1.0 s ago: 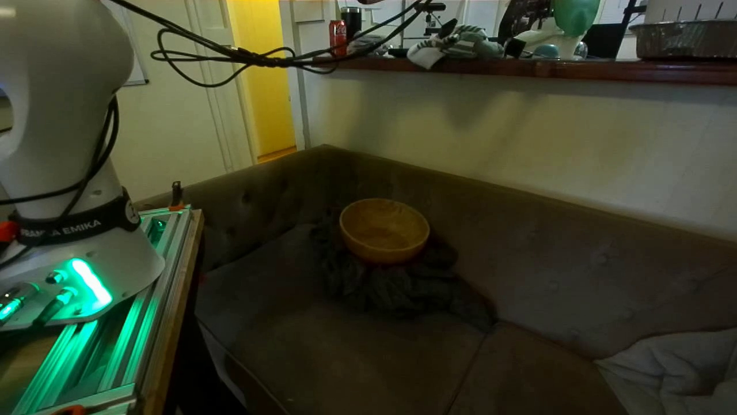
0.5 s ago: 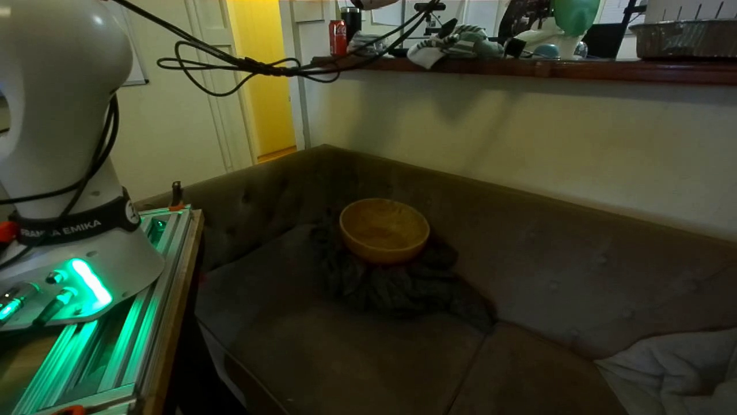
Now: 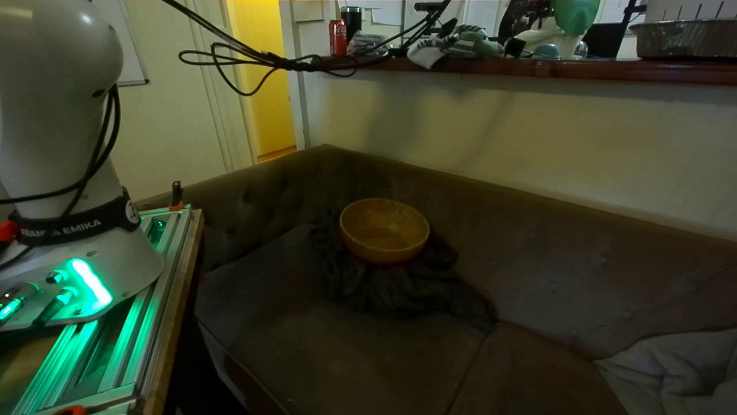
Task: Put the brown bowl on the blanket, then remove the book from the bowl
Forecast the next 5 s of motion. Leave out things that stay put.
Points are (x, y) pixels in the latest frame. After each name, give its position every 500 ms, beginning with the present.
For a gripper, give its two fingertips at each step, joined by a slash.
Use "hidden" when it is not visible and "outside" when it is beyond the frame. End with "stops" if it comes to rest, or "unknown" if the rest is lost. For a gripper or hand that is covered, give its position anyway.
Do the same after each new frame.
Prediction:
white paperback book: hidden hidden hidden hidden (555, 4) (542, 10) (536, 16) (531, 27) (530, 34) (532, 36) (536, 37)
gripper: outside outside outside outside outside/(525, 0) outside/(519, 9) (518, 1)/(512, 11) (516, 14)/(510, 24) (506, 27)/(501, 36) (520, 23)/(511, 41) (532, 6)/(513, 44)

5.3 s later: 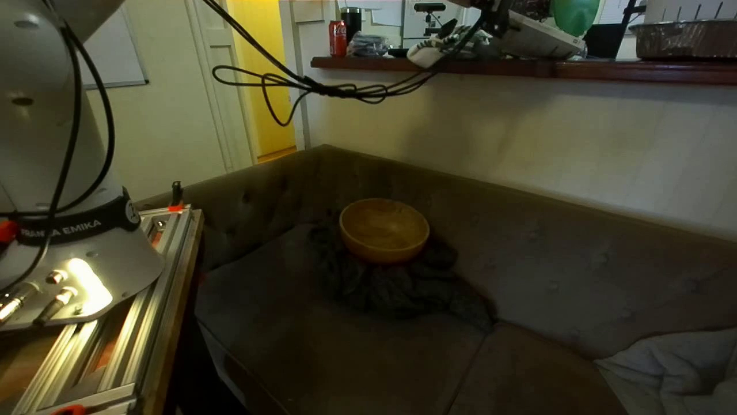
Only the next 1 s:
white paperback book: (538, 38) (520, 68) (431, 304)
gripper: outside/(517, 27) outside/(489, 25) outside/(469, 34)

